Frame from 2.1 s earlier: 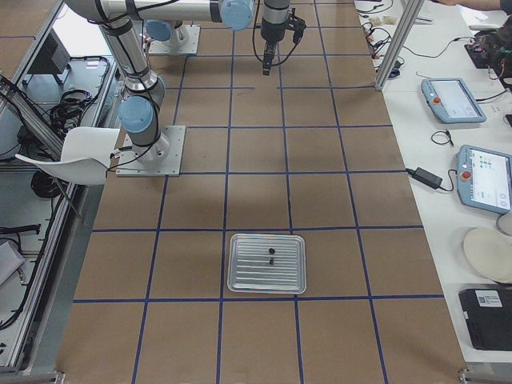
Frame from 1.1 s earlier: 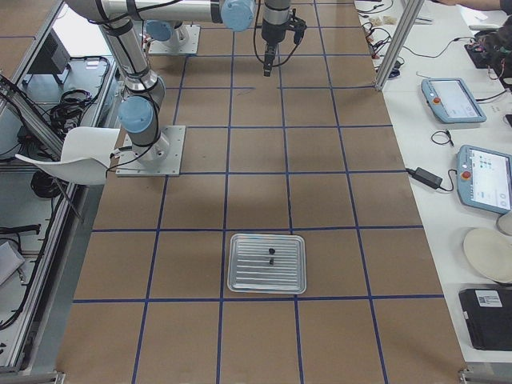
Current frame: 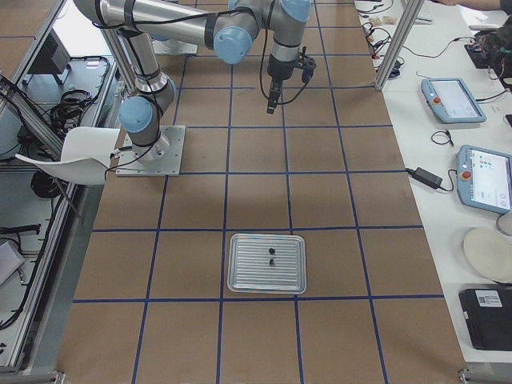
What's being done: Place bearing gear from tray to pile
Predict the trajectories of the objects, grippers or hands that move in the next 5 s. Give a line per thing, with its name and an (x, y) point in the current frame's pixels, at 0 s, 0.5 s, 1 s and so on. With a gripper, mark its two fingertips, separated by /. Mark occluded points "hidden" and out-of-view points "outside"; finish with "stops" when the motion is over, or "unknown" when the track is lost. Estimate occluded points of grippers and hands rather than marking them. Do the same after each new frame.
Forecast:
robot's right gripper: (274, 95)/(270, 112) (274, 135)/(276, 156) (277, 176)/(285, 198) (271, 202)/(285, 224) (272, 225)/(289, 244) (270, 235)/(287, 253) (270, 240)/(283, 254) (269, 242)/(281, 255) (268, 245)/(278, 255) (269, 248)/(274, 254) (267, 249)/(271, 255)

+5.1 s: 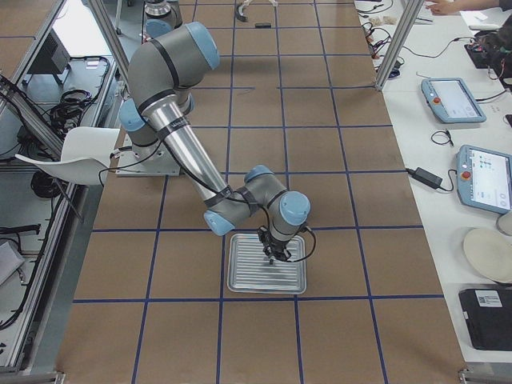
small black bearing gear: (271, 250) (284, 203) (297, 155) (303, 113) (291, 89) (281, 84) (275, 80) (274, 81) hidden hidden (274, 81)
robot's left gripper: outside outside outside outside outside outside outside outside outside/(273, 6) (265, 26)/(268, 37) (264, 56)/(268, 67)
robot's right gripper: (267, 246)/(272, 252) (287, 201)/(290, 206) (305, 147)/(306, 152) (305, 104)/(305, 108) (292, 84)/(291, 88) (281, 76)/(279, 80) (272, 73)/(271, 77) (272, 70)/(269, 78) (287, 74)/(282, 88) (292, 101)/(290, 118) (292, 136)/(291, 156)

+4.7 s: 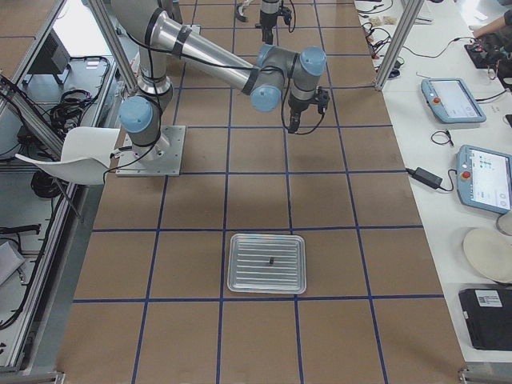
small black bearing gear: hidden (274, 81) (274, 81) (274, 81) (274, 81) (274, 81) (276, 65) (279, 45) (275, 34) (268, 25) (262, 17)
small black bearing gear: (271, 262) (271, 262) (271, 262) hidden hidden hidden hidden hidden hidden hidden (279, 241)
robot's left gripper: (265, 39)/(268, 51) (266, 62)/(270, 73) (270, 71)/(274, 82) (272, 74)/(275, 85) (273, 75)/(275, 85) (275, 78)/(276, 82) (279, 66)/(280, 70) (279, 42)/(280, 46) (273, 22)/(273, 26) (266, 11)/(266, 14) (265, 9)/(263, 14)
robot's right gripper: (292, 113)/(290, 131) (291, 151)/(289, 173) (279, 198)/(276, 222) (268, 242)/(264, 266) (271, 253)/(268, 277) (271, 253)/(268, 275) (271, 255)/(268, 275) (272, 257)/(270, 273) (271, 258)/(269, 271) (269, 259)/(268, 266) (282, 226)/(281, 232)

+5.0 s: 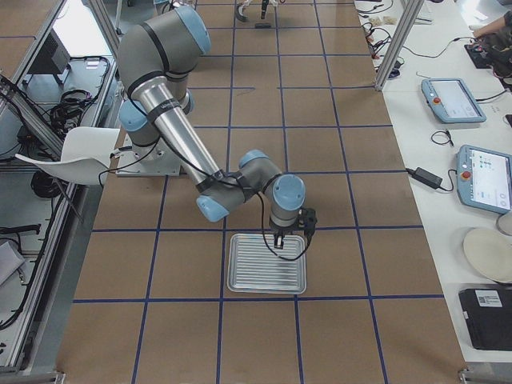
small black bearing gear: (278, 246) (289, 193) (297, 142) (282, 105) (271, 83) (267, 82) (262, 80) hidden hidden hidden (261, 79)
robot's left gripper: (264, 10)/(263, 14) (269, 3)/(267, 11) outside/(273, 5) outside/(278, 2) outside/(273, 3) outside/(272, 4) outside/(271, 9) (266, 23)/(269, 35) (260, 59)/(262, 71) (258, 70)/(260, 81) (259, 73)/(260, 83)
robot's right gripper: (280, 231)/(280, 237) (297, 170)/(296, 175) (296, 115)/(294, 119) (276, 83)/(274, 87) (268, 76)/(266, 80) (265, 72)/(263, 77) (277, 67)/(271, 81) (297, 84)/(290, 99) (292, 86)/(285, 103) (280, 77)/(274, 93) (275, 78)/(271, 95)

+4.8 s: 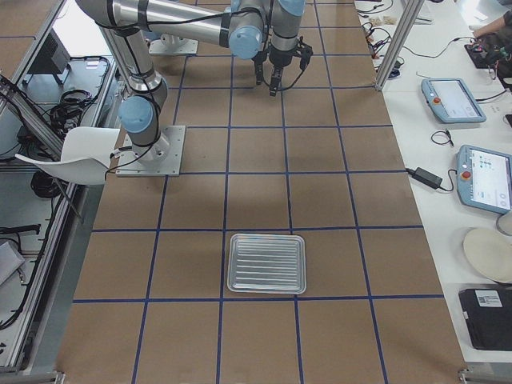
robot's left gripper: (258, 72)/(260, 82) (261, 75)/(263, 84) (262, 78)/(263, 82) (265, 72)/(266, 76) (273, 46)/(274, 50) (268, 19)/(269, 23) (265, 7)/(265, 10) (265, 6)/(265, 10) outside/(267, 6) outside outside
robot's right gripper: (277, 78)/(273, 95) (273, 74)/(269, 90) (272, 71)/(268, 87) (269, 65)/(266, 81) (267, 60)/(266, 77) stops

